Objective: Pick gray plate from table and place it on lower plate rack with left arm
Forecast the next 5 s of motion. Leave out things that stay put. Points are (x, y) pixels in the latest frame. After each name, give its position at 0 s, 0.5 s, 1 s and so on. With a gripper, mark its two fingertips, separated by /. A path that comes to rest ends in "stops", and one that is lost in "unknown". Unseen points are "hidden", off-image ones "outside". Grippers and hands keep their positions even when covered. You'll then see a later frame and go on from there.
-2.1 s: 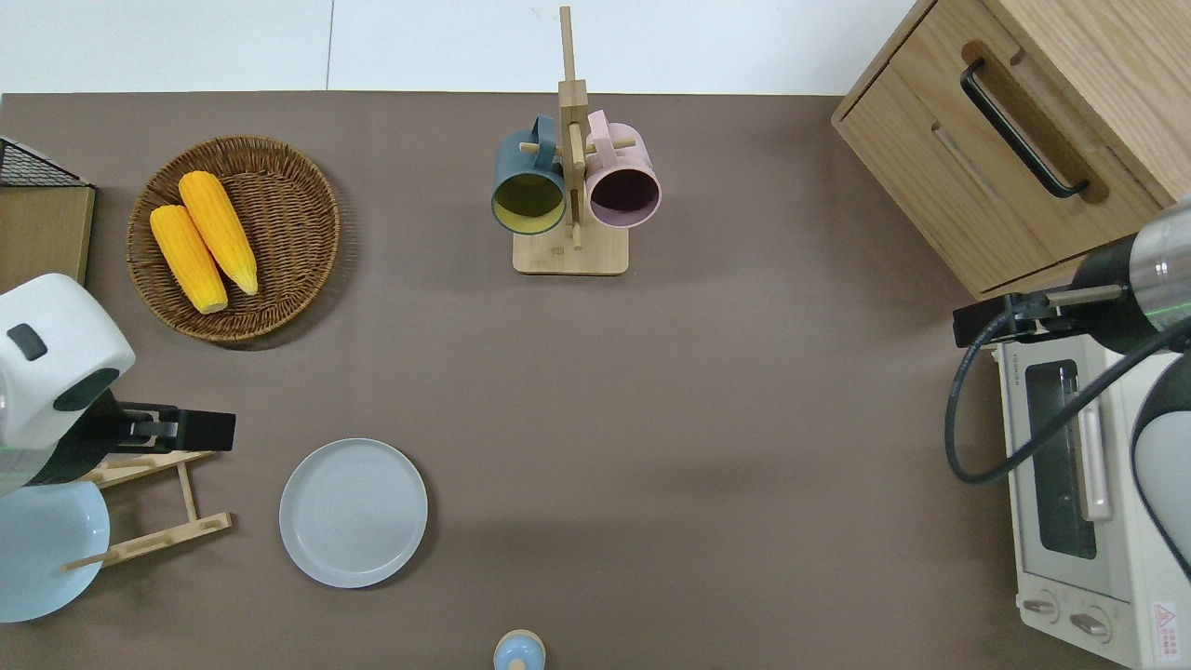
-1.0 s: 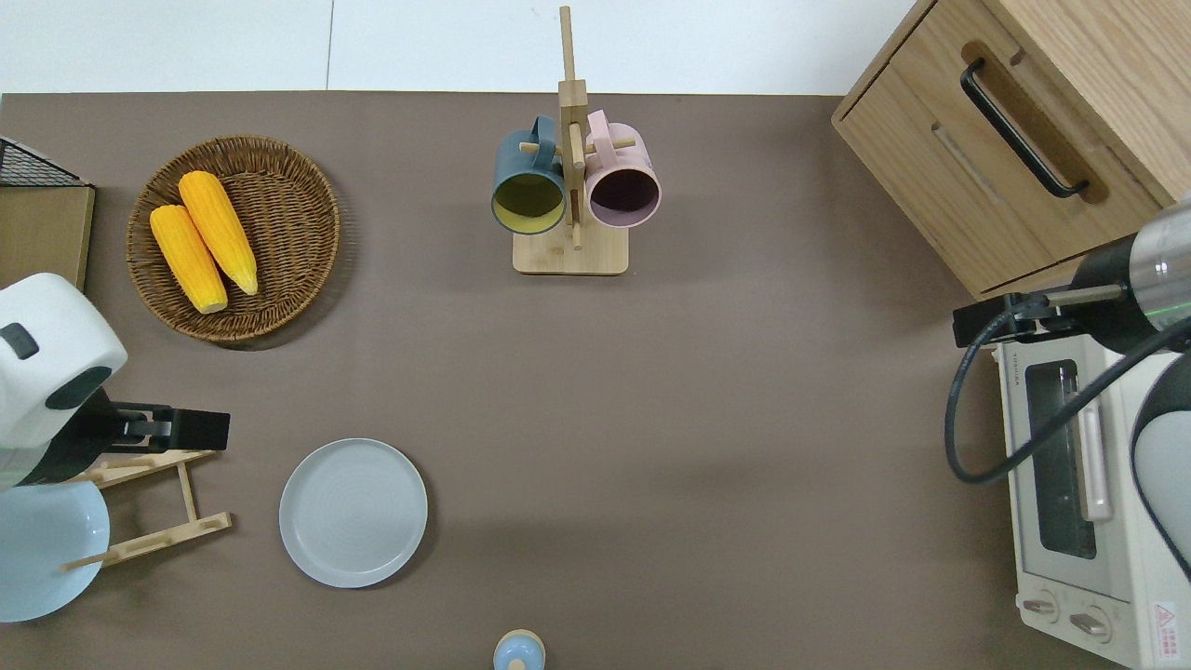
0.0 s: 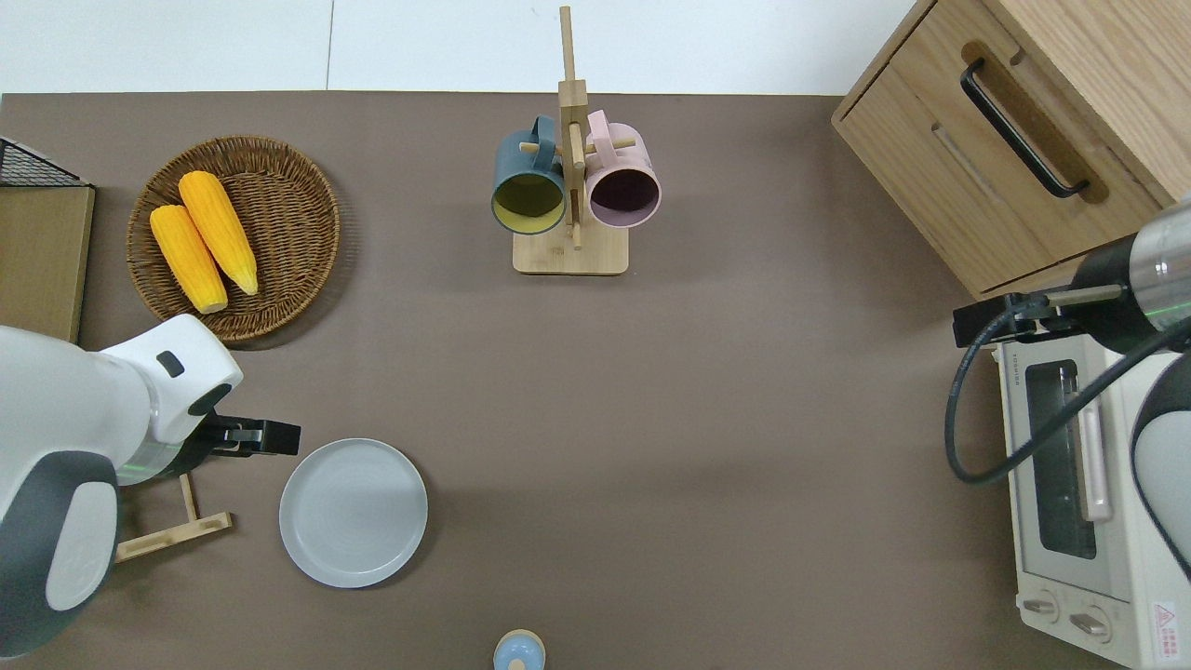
gray plate: (354, 512) (354, 512) (354, 512) (354, 512) (359, 508) (366, 501) (374, 495) (378, 485) (378, 475) (346, 473) (290, 492)
robot's left gripper: (285, 444)/(197, 442) (307, 457)/(227, 451) (324, 468)/(250, 458) (346, 465)/(278, 452) (354, 469)/(289, 452) (344, 466)/(303, 455) (329, 461)/(319, 458) (326, 459)/(323, 458) (320, 454)/(317, 453) (282, 455)/(281, 455) (202, 476)/(201, 476)

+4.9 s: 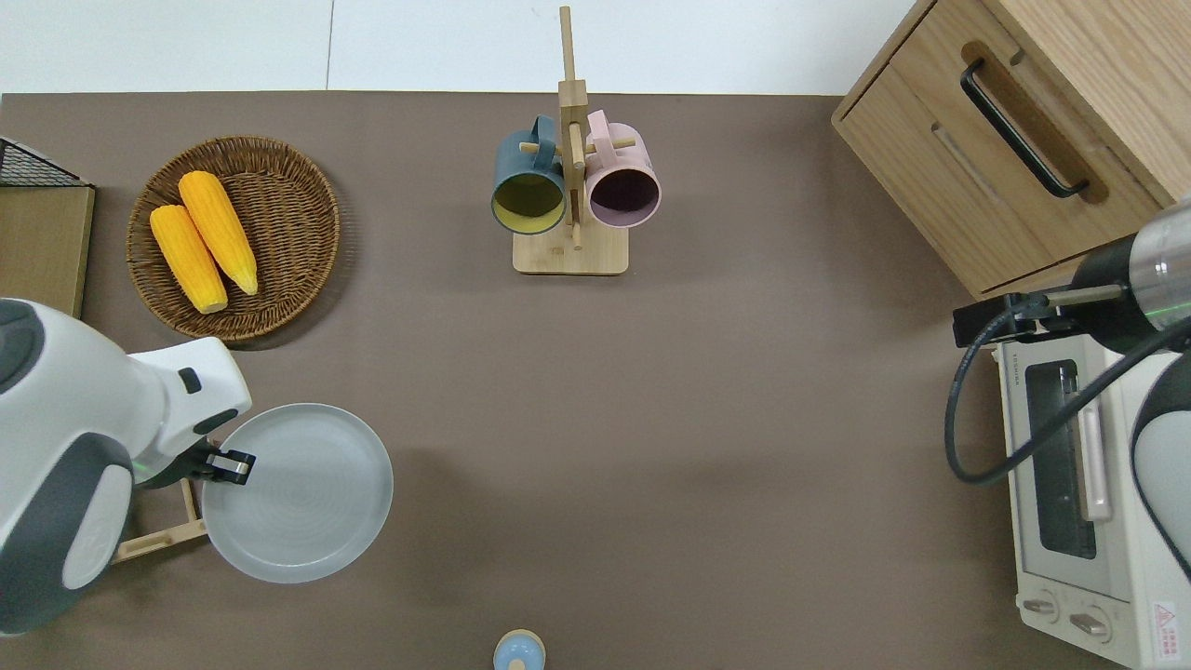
gray plate: (298, 491) (239, 497) (179, 501) (119, 503) (96, 498) hidden hidden hidden (110, 495) (117, 492) (124, 489)
robot's left gripper: (214, 474)/(213, 473) (153, 481)/(152, 481) (60, 495)/(58, 495) outside outside outside outside (23, 556)/(22, 557) (39, 552)/(38, 552) (47, 550)/(45, 551) (49, 544)/(49, 545)

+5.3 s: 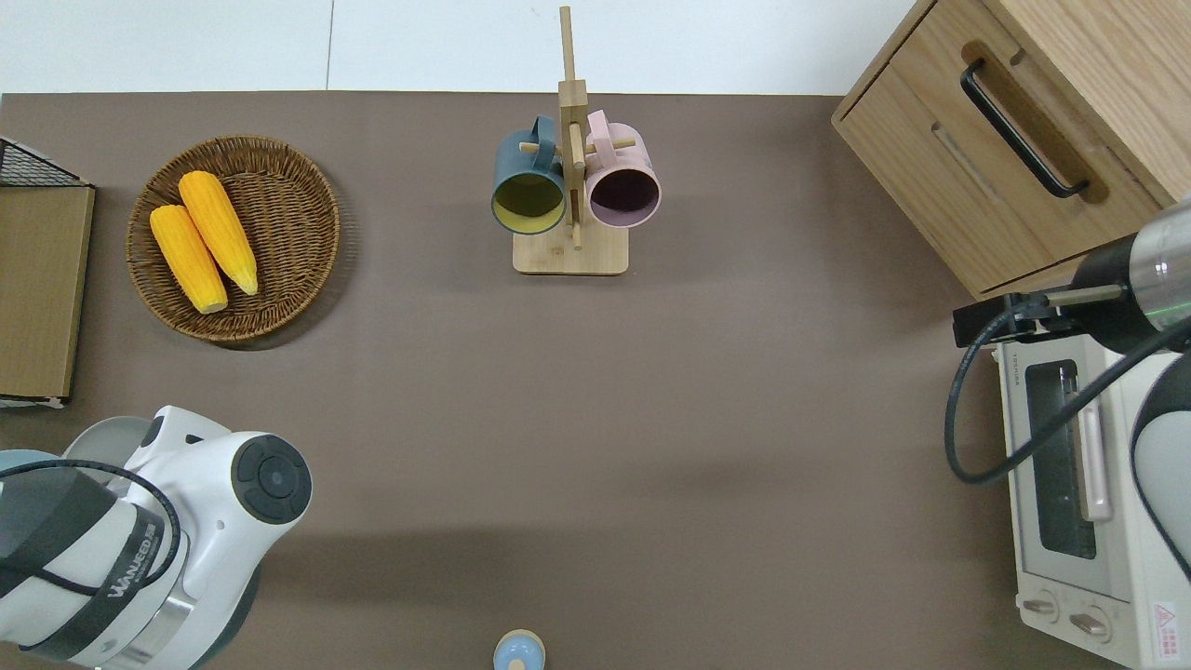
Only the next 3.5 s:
gray plate: (128, 488) (132, 489) (135, 491) hidden (134, 514) stops
robot's left gripper: (59, 539)/(58, 539) (82, 524)/(31, 548) (107, 513)/(12, 557) (119, 475)/(22, 527) (181, 430)/(81, 485) (255, 427)/(151, 454) (286, 420)/(193, 411) (295, 420)/(201, 409)

